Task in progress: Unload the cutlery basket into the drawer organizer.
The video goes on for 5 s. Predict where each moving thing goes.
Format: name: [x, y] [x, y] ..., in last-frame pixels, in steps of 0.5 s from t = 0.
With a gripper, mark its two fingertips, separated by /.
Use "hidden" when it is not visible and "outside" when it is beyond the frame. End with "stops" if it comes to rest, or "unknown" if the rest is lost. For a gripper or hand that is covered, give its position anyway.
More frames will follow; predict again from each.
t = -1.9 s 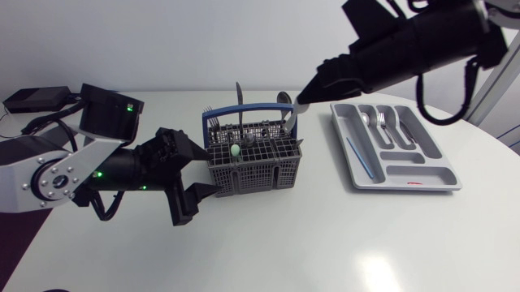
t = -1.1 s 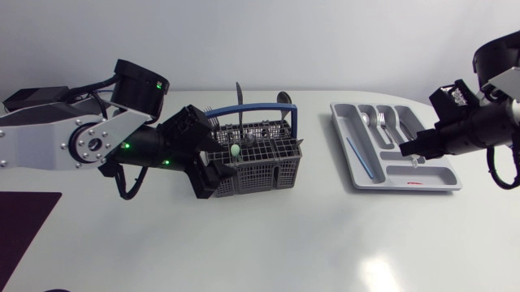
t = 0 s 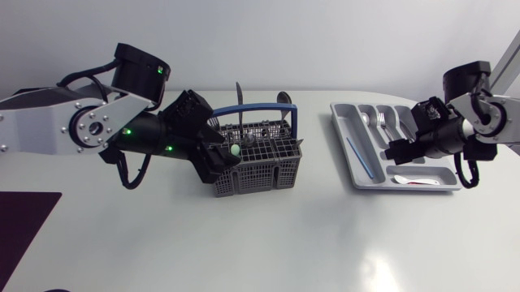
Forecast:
green plastic spoon: [236, 160] [236, 160] [236, 160] [236, 160] [236, 160] [237, 160] [238, 157] [235, 148] [235, 137] [246, 146] [267, 188]
robot's left gripper: [224, 146]/[243, 174] [225, 142]/[246, 163] [220, 138]/[243, 157] [226, 147]/[244, 161] [233, 153]/[241, 159] [239, 152]/[243, 155] [238, 152]/[242, 154] [235, 141]/[239, 143] [229, 135]/[233, 138] [238, 136]/[240, 140] [256, 210]/[256, 216]
robot's right gripper: [391, 158]/[419, 152] [368, 146]/[399, 137] [328, 147]/[357, 138] [321, 155]/[349, 146] [321, 157]/[349, 147] [322, 162]/[350, 153] [323, 160]/[351, 151] [313, 162]/[341, 150] [277, 181]/[303, 158] [286, 180]/[308, 147] [285, 222]/[297, 179]

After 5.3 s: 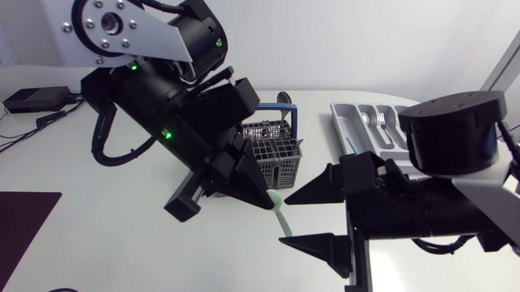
green plastic spoon: [279, 213] [286, 219] [293, 225] [363, 177] [407, 161] hidden hidden hidden hidden hidden hidden
robot's left gripper: [269, 215]/[268, 221] [275, 221]/[273, 227] [285, 208]/[280, 234] [271, 133]/[285, 158] [251, 123]/[268, 142] [246, 128]/[262, 145] [242, 123]/[262, 141] [234, 136]/[250, 159] [286, 128]/[304, 159] [294, 128]/[314, 156] [289, 140]/[301, 157]
robot's right gripper: [278, 244]/[284, 204] [280, 236]/[282, 223] [290, 231]/[290, 230] [369, 174]/[369, 174] [408, 163]/[408, 163] [413, 171]/[414, 170] [415, 168]/[437, 148] [386, 177]/[409, 155] [365, 179]/[387, 157] [373, 181]/[396, 160] [374, 180]/[397, 160]

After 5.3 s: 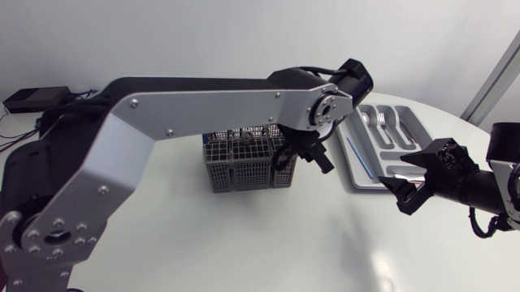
small metal spoon: hidden hidden hidden hidden hidden hidden [317, 141] [317, 143] [317, 145] [333, 150] [373, 161]
robot's left gripper: [291, 140]/[299, 151] [292, 146]/[294, 149] [294, 148]/[296, 151] [298, 136]/[300, 139] [296, 109]/[299, 113] [297, 93]/[301, 96] [303, 131]/[307, 133] [307, 132]/[311, 134] [306, 134]/[310, 135] [302, 129]/[319, 137] [250, 85]/[279, 94]
robot's right gripper: [376, 180]/[399, 160] [377, 179]/[401, 158] [378, 179]/[401, 158] [372, 179]/[395, 156] [358, 172]/[383, 148] [342, 162]/[368, 136] [317, 159]/[336, 141] [311, 150]/[323, 140] [312, 145]/[315, 143] [311, 155]/[312, 154] [368, 161]/[368, 160]

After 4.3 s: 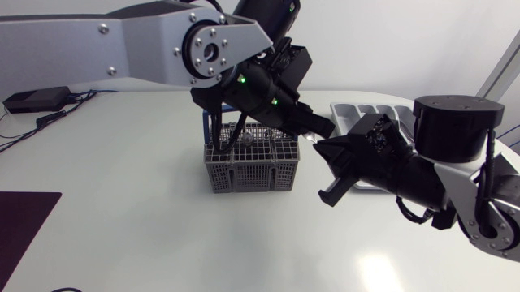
small metal spoon: [317, 146] [357, 157] [397, 168] [414, 175] [416, 179] stops
robot's left gripper: [305, 136]/[310, 138] [269, 95]/[298, 103] [243, 100]/[270, 111] [241, 112]/[266, 126] [241, 122]/[263, 141] [242, 133]/[258, 157] [225, 153]/[236, 179] [226, 151]/[237, 177] [224, 158]/[234, 184] [224, 154]/[234, 180] [226, 154]/[237, 181]
robot's right gripper: [313, 148]/[314, 146] [345, 156]/[346, 155] [386, 176]/[386, 175] [413, 170]/[413, 169] [411, 178]/[413, 160] [381, 169]/[388, 142] [295, 162]/[304, 139] [250, 153]/[263, 137] [240, 144]/[252, 134] [247, 147]/[250, 144] [252, 145]/[260, 138]

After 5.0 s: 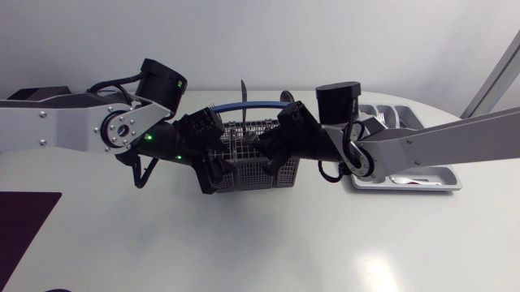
small metal spoon: [249, 144] [249, 144] [249, 144] [250, 142] [254, 135] [263, 131] [317, 136] [371, 141] [399, 153] [415, 167] [412, 176]
robot's left gripper: [226, 154]/[237, 181] [225, 160]/[235, 187] [224, 162]/[234, 189] [224, 161]/[235, 189] [232, 158]/[243, 187] [234, 163]/[246, 190] [235, 161]/[247, 189] [240, 160]/[252, 189] [233, 165]/[246, 194] [220, 161]/[234, 189] [181, 131]/[200, 153]
robot's right gripper: [252, 145]/[260, 138] [246, 149]/[256, 140] [245, 144]/[250, 140] [245, 141]/[246, 141] [253, 130]/[253, 130] [244, 122]/[244, 122] [272, 118]/[272, 118] [358, 134]/[358, 134] [402, 164]/[402, 164] [405, 172]/[406, 172] [394, 162]/[412, 145]

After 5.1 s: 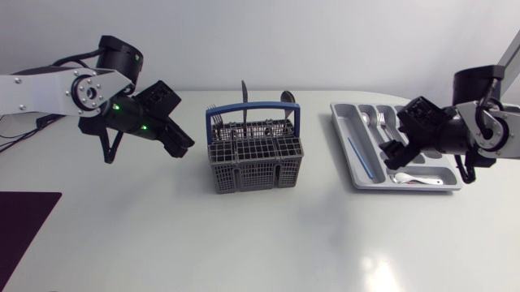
gray cutlery basket with blue handle: [254, 149] [253, 150] [255, 159] [257, 160] [258, 161] [258, 162] [263, 176] [263, 175] stops
metal table knife: [245, 118] [243, 118] [238, 127] [240, 127] [242, 127] [236, 134] [237, 167] [238, 166] [238, 165] [246, 164] [260, 164]
metal fork: [219, 132] [219, 132] [219, 143] [220, 144] [222, 145] [228, 156] [271, 192] [272, 191] [273, 190] [279, 183] [288, 174]
large metal spoon: [285, 118] [284, 118] [279, 122] [280, 122] [281, 122] [270, 120] [221, 146] [219, 146] [218, 146] [217, 153] [218, 165]
robot's left gripper: [179, 133]/[198, 153] [194, 148]/[210, 166] [201, 166]/[216, 189] [178, 141]/[196, 158] [201, 123]/[219, 133] [216, 164]/[217, 166] [229, 193]/[230, 196] [198, 141]/[199, 142] [226, 144]/[227, 145] [214, 176]/[215, 178] [212, 189]/[213, 191]
robot's right gripper: [377, 150]/[397, 132] [297, 146]/[316, 135] [292, 160]/[312, 146] [314, 168]/[324, 160] [303, 178]/[303, 178] [295, 167]/[295, 167] [292, 152]/[292, 152] [335, 181]/[335, 181] [302, 204]/[302, 204] [309, 172]/[309, 172] [307, 151]/[307, 151]

